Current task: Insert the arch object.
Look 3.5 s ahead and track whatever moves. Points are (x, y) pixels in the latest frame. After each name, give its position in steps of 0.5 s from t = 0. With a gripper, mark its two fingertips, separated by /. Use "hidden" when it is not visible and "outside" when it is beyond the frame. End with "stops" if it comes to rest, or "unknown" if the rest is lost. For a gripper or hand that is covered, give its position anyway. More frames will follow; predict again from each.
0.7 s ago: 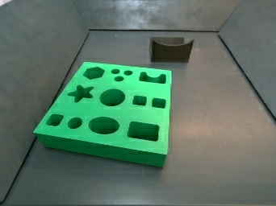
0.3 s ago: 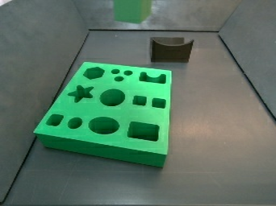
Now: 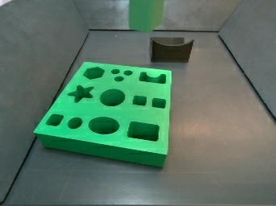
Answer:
green arch peg: (147, 7) (156, 10) (158, 18) (156, 31) (156, 49) (158, 57) (150, 65) (147, 71)
robot gripper: outside outside outside (176, 33)/(149, 29) (171, 52)/(160, 46) (172, 61)/(169, 53) (161, 71)/(161, 63) (159, 77)/(158, 70)

